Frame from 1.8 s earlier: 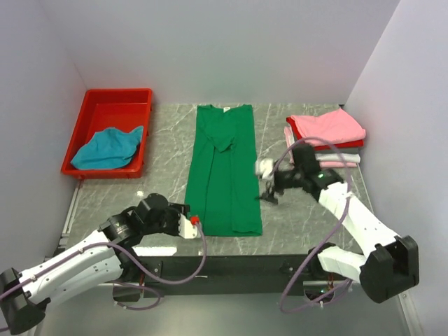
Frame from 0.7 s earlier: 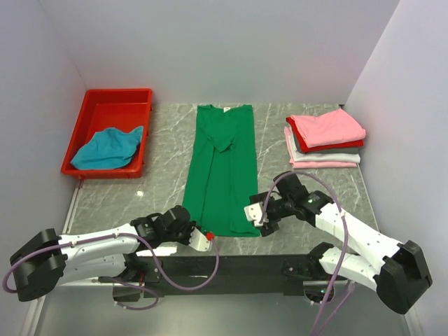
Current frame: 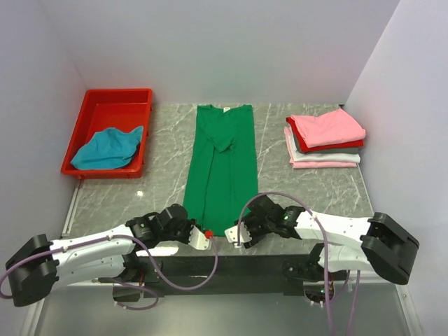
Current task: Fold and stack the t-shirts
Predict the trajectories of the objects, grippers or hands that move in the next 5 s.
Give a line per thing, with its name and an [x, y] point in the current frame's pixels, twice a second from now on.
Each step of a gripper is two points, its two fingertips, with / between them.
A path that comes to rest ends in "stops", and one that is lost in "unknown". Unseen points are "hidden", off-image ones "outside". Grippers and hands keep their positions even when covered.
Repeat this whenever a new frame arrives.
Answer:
green t-shirt: [223, 172] [223, 167] [223, 153] [223, 147] [223, 145] stops
robot's left gripper: [193, 225]/[193, 225] [193, 219]/[193, 219] [201, 163]/[201, 163] [202, 143]/[202, 143] [202, 142]/[202, 142] [203, 140]/[203, 140] [203, 136]/[203, 137] [182, 104]/[197, 120] [182, 139]/[199, 148] [179, 157]/[193, 170] [192, 173]/[195, 187]
robot's right gripper: [246, 235]/[242, 225] [245, 218]/[245, 218] [244, 173]/[244, 173] [243, 150]/[243, 150] [242, 145]/[242, 145] [243, 142]/[243, 142] [244, 140]/[244, 139] [247, 134]/[255, 124] [252, 166]/[254, 153] [248, 185]/[247, 170] [250, 185]/[249, 170]

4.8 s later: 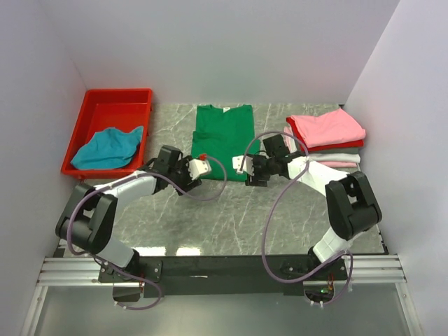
green t-shirt: [224, 144] [224, 144] [223, 144] [221, 148] [221, 157] [227, 169] [230, 168] [228, 153] stops
robot's left gripper: [187, 173]/[192, 187] [194, 173]/[195, 180] [195, 179]/[195, 179] [197, 183]/[197, 183] [203, 203]/[203, 203] [206, 220]/[206, 220] [198, 157]/[198, 157] [201, 133]/[201, 133] [192, 124]/[201, 134] [141, 94]/[164, 94] [146, 159]/[167, 160]
robot's right gripper: [249, 183]/[248, 168] [249, 184]/[248, 169] [249, 184]/[248, 169] [250, 183]/[250, 175] [256, 194]/[256, 194] [266, 211]/[266, 211] [247, 149]/[247, 149] [246, 133]/[246, 133] [244, 130]/[252, 123] [257, 130]/[270, 127] [250, 149]/[264, 151]

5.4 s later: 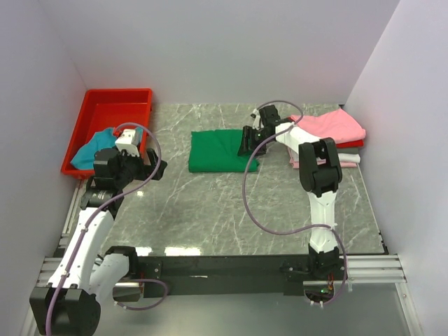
green t-shirt: [223, 151] [228, 151] [266, 139] [284, 128] [289, 116] [294, 110] [299, 106] [302, 106] [303, 106] [306, 108] [311, 111]
robot's right gripper: [239, 155]/[248, 157] [252, 148]/[252, 148] [286, 125]/[286, 125] [299, 110]/[299, 110] [304, 98]/[304, 98] [315, 87]/[315, 87] [322, 86]/[322, 86] [325, 86]/[325, 86] [326, 84]/[326, 84] [327, 86]/[327, 86] [335, 88]/[335, 88]

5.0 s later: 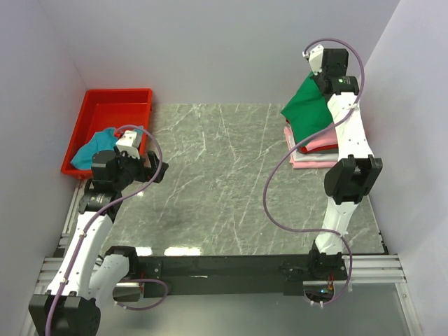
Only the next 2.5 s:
green t-shirt: [310, 111] [317, 118] [323, 120] [327, 123] stops
robot's left gripper: [146, 160]/[167, 164] [146, 160]/[167, 165] [146, 160]/[168, 165] [146, 161]/[167, 165] [138, 160]/[160, 160] [125, 159]/[150, 156]
robot's right gripper: [335, 88]/[335, 88] [345, 97]/[345, 97] [351, 107]/[353, 106] [338, 112]/[358, 104] [290, 129]/[308, 119] [306, 143]/[330, 143]

